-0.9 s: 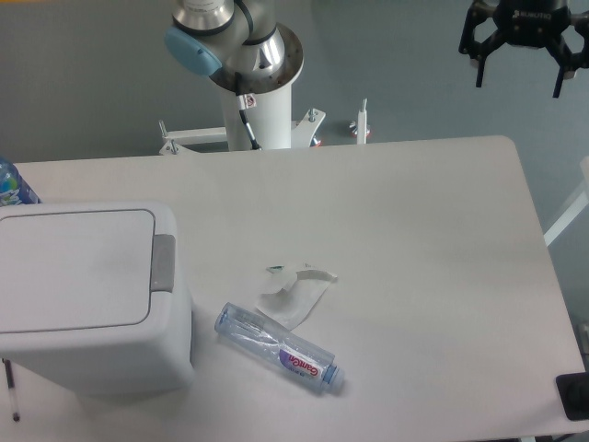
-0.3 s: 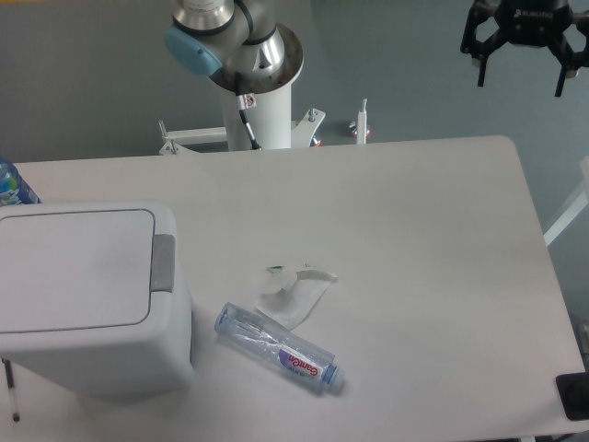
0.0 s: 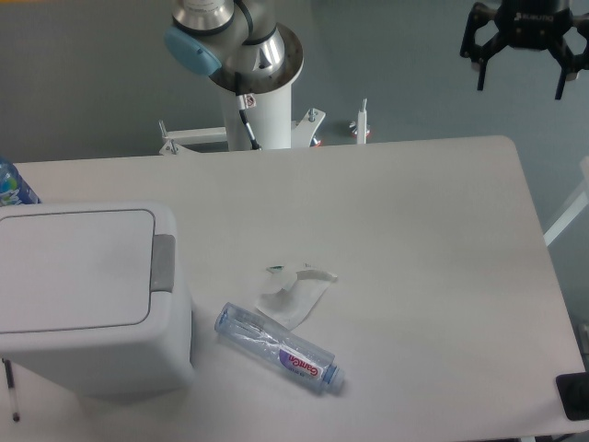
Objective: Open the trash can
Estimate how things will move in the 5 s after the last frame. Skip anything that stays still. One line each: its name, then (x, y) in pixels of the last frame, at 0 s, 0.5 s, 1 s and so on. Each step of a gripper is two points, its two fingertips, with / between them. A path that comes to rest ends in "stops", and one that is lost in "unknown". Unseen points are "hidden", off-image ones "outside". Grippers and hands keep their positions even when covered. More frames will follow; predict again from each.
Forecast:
white trash can lid: (75, 270) (75, 270) (75, 270) (75, 270) (75, 270) (75, 270) (75, 270) (75, 270) (75, 270) (75, 270) (37, 248)
gripper: (560, 93)/(487, 85) (516, 133)/(441, 132) (421, 183)/(351, 181) (356, 227)/(288, 220) (306, 254)/(236, 243) (264, 262)/(195, 248) (243, 270)/(174, 254) (242, 272)/(174, 257) (239, 274)/(171, 258) stops

